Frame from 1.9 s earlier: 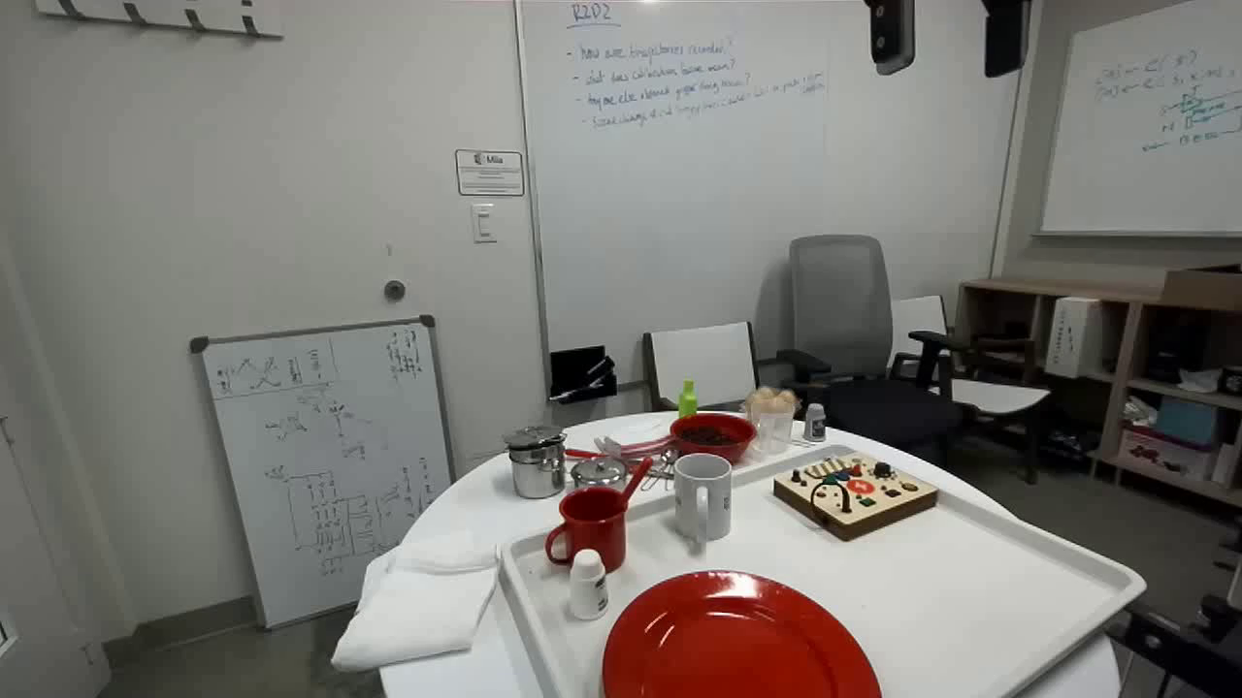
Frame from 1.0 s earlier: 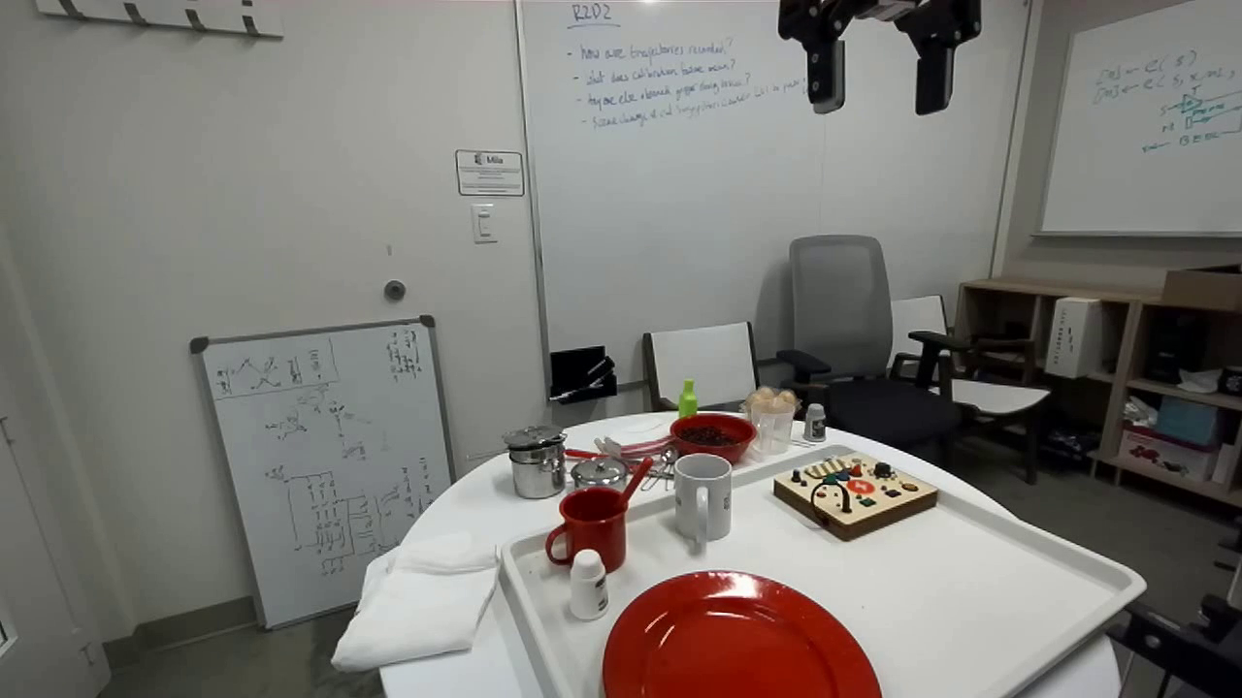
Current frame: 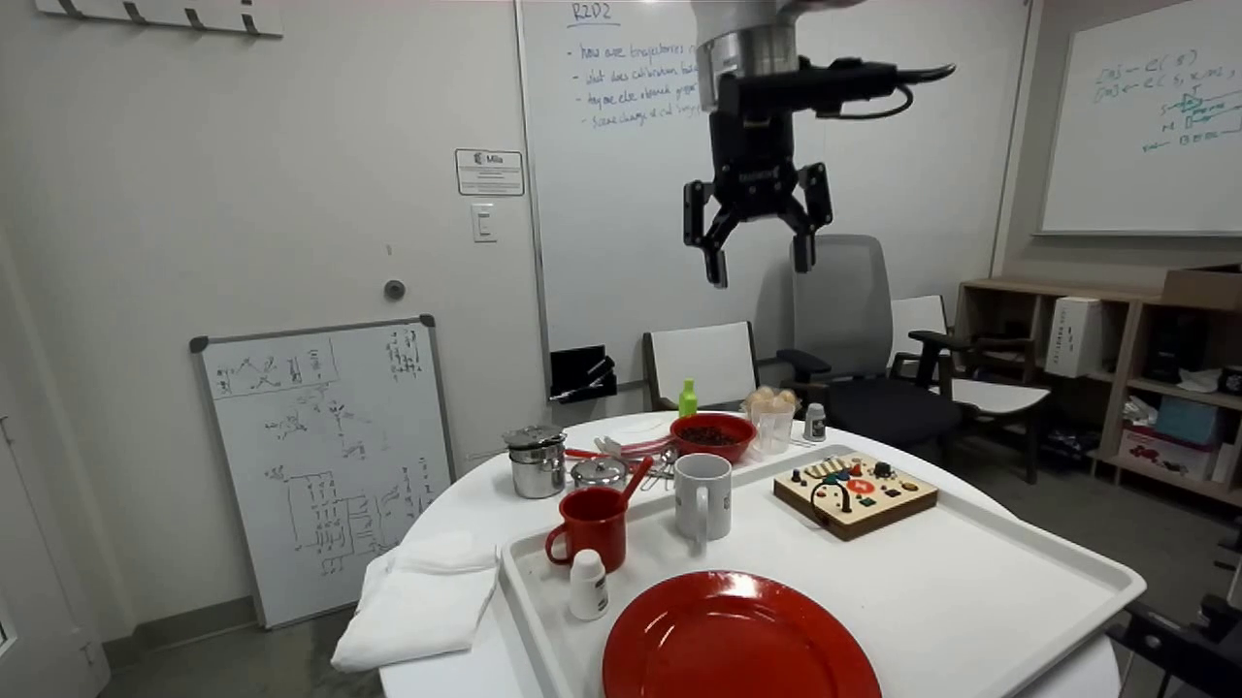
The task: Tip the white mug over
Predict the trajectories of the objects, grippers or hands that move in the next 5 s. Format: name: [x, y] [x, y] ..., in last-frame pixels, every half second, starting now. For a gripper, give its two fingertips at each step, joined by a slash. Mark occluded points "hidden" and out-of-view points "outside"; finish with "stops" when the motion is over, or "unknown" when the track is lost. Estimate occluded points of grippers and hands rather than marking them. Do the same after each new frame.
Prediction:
gripper: [800, 274]/[722, 288] [763, 307]/[686, 315] [743, 341]/[670, 350] [735, 383]/[670, 392] [718, 423]/[657, 430] [715, 432]/[655, 440] [723, 454]/[664, 463] [715, 463]/[658, 473] [707, 471]/[652, 480] [690, 484]/[666, 489] [679, 488]/[673, 489]

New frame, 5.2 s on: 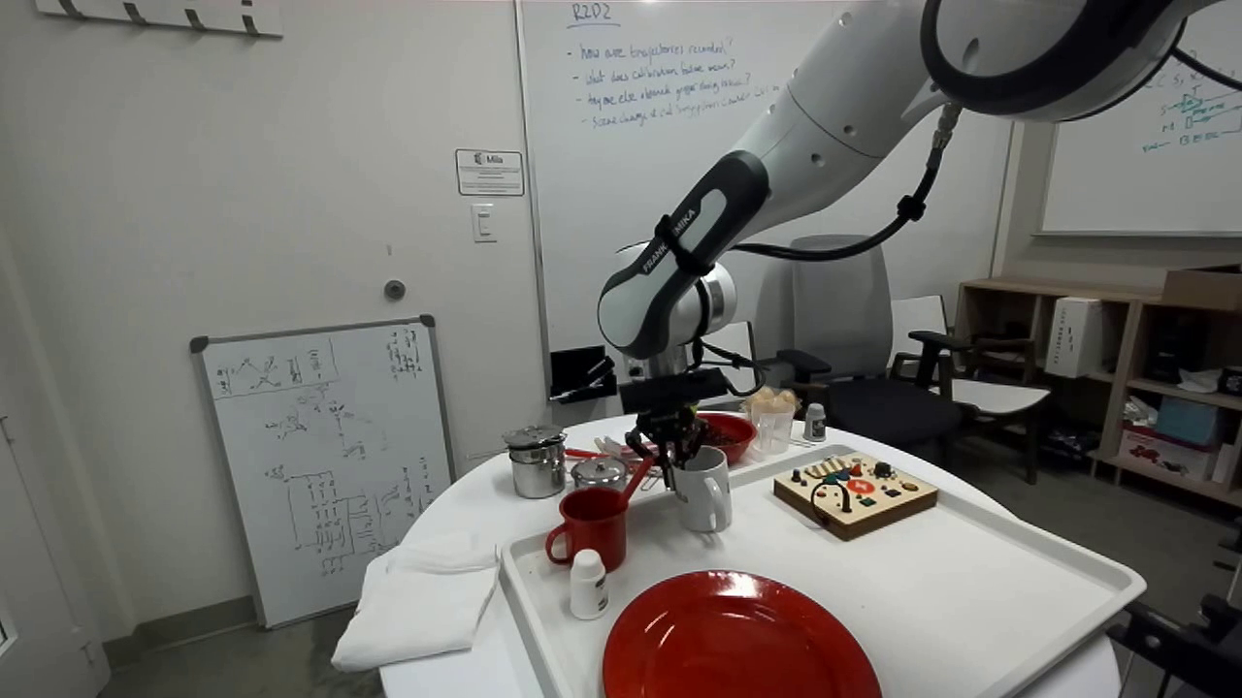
white mug: [702, 491] [686, 491] [694, 496] [690, 491] [685, 484] [682, 489] [686, 509] [685, 504] [687, 499] [687, 498] [678, 504]
gripper: [679, 488]/[673, 489] [665, 485]/[660, 485] [667, 486]/[661, 486] [676, 455]/[671, 454] [661, 453]/[657, 451] [667, 471]/[663, 469] [671, 494]/[667, 492] [672, 488]/[669, 486] [675, 484]/[671, 481] stops

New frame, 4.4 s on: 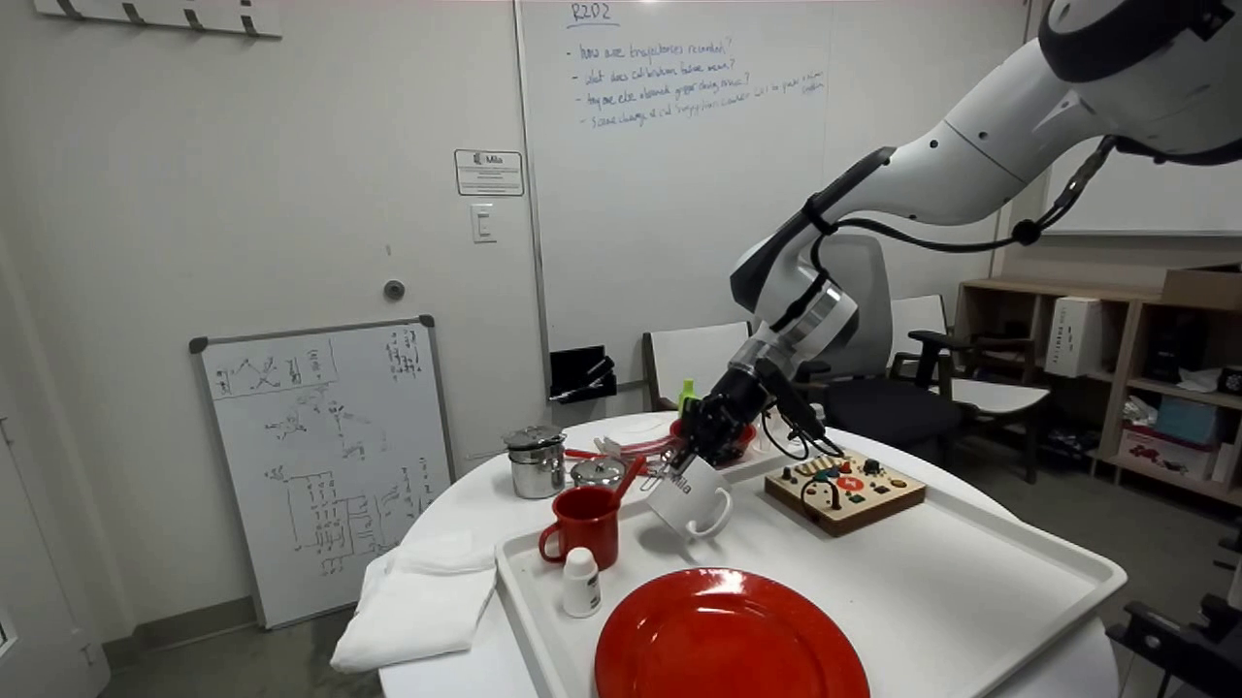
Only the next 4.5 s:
white mug: [689, 496] [680, 503] [671, 509] [671, 517] [673, 525] stops
gripper: [678, 481]/[675, 477] [676, 479]/[673, 475] [664, 487]/[661, 482] [669, 506]/[661, 490] [681, 525]/[655, 481] [683, 518]/[650, 471] [690, 496]/[651, 459] [697, 453]/[650, 431] [712, 416]/[659, 414] [720, 409]/[668, 412]

